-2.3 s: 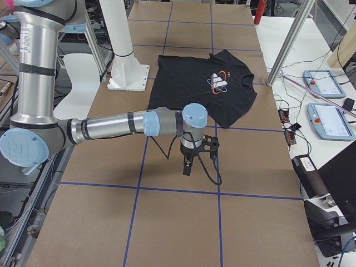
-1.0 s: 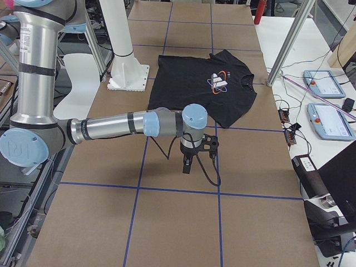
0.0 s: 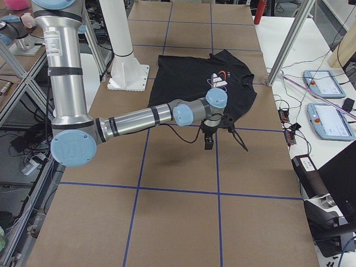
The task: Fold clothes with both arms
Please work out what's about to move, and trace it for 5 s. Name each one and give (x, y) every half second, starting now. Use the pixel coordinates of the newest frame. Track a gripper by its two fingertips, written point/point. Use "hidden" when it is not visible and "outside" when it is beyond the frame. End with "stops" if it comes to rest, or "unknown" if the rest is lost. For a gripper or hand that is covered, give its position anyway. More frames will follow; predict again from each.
robot's right gripper: (204, 134)/(206, 149) (223, 122)/(225, 136) (224, 120)/(227, 133) (224, 120)/(226, 132) (223, 124)/(225, 133) (224, 126)/(225, 129) (225, 127)/(225, 127) (228, 114)/(228, 114) (227, 93)/(227, 93) (227, 88)/(227, 88) (225, 89)/(225, 89)

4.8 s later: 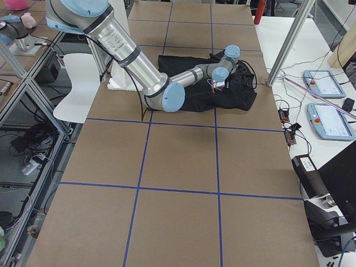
robot's left gripper: outside outside outside (216, 5)/(214, 8) (229, 23)/(227, 26) (228, 41)/(226, 45) (226, 47)/(224, 50) (226, 48)/(225, 51) stops
robot's right gripper: (226, 88)/(226, 88) (224, 89)/(224, 90) (225, 81)/(225, 90) (222, 83)/(222, 94) (217, 84)/(216, 96) (211, 91)/(210, 104) (210, 94)/(208, 106) stops

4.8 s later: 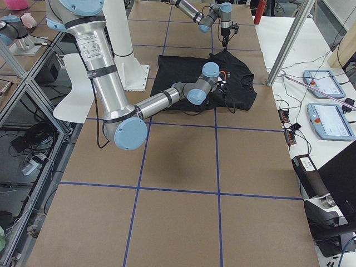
robot's left gripper: (225, 49)/(224, 51) (226, 50)/(226, 50) (227, 46)/(227, 46) (227, 58)/(227, 58) (229, 60)/(229, 60) (230, 61)/(230, 62) (221, 51)/(222, 54) (207, 41)/(208, 42) (204, 38)/(205, 39) stops
robot's right gripper: (209, 96)/(207, 108) (209, 96)/(207, 108) (209, 95)/(207, 108) (209, 96)/(207, 109) (209, 96)/(207, 109) (209, 96)/(207, 109) (207, 97)/(202, 109) (189, 100)/(180, 110) (171, 103)/(160, 111) (158, 102)/(147, 110) (153, 103)/(143, 110)

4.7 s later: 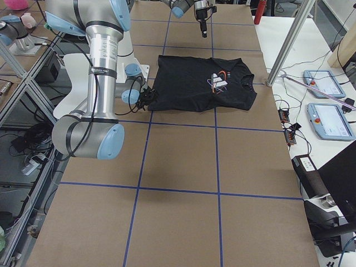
robot's left gripper: (204, 37)/(205, 38) (203, 37)/(205, 38) (204, 37)/(205, 38) (204, 37)/(205, 38) (203, 38)/(204, 39) (191, 41)/(194, 43) (171, 49)/(174, 52) (162, 53)/(165, 56) (160, 55)/(162, 58) stops
robot's right gripper: (156, 102)/(145, 110) (152, 103)/(143, 111) (152, 104)/(143, 111) (152, 106)/(147, 110) (151, 108)/(151, 108) (152, 105)/(152, 105) stops

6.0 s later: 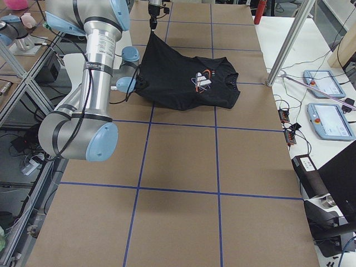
black printed T-shirt: (185, 78) (189, 79) (198, 81) (204, 82) (208, 82) (209, 82) stops
robot's left gripper: (152, 36)/(152, 36) (162, 32)/(162, 32) (184, 35)/(184, 35) (202, 40)/(202, 40) (211, 43)/(211, 43) (217, 47)/(217, 47) (220, 44)/(224, 45) (220, 41)/(226, 41) stops
robot's right gripper: (134, 91)/(134, 91) (145, 89)/(144, 89) (170, 87)/(170, 87) (194, 91)/(194, 91) (213, 95)/(212, 95) (223, 96)/(222, 96) (231, 91)/(224, 95) (220, 88)/(208, 94) (199, 90)/(187, 97) (190, 96)/(180, 102) (188, 98)/(180, 103)

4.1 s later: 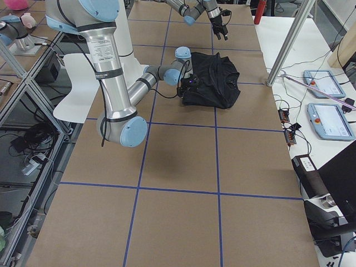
black printed T-shirt: (211, 81) (211, 81) (211, 81) (211, 81) (210, 81) (201, 85) (190, 88) (180, 90) stops
robot's left gripper: (220, 40)/(226, 40) (220, 40)/(226, 40) (220, 39)/(226, 40) (220, 39)/(226, 39) (220, 38)/(226, 39) (220, 38)/(226, 38) (215, 35)/(221, 34) (199, 43)/(204, 43) (185, 50)/(189, 52) (182, 55)/(186, 58) (180, 59)/(183, 62)
robot's right gripper: (195, 92)/(184, 99) (189, 97)/(179, 103) (187, 99)/(180, 103) (184, 100)/(184, 100) (184, 99)/(184, 99) (165, 97)/(165, 97) (138, 86)/(138, 86) (138, 82)/(135, 83) (165, 74)/(152, 78) (183, 74)/(170, 79) (187, 78)/(174, 83)

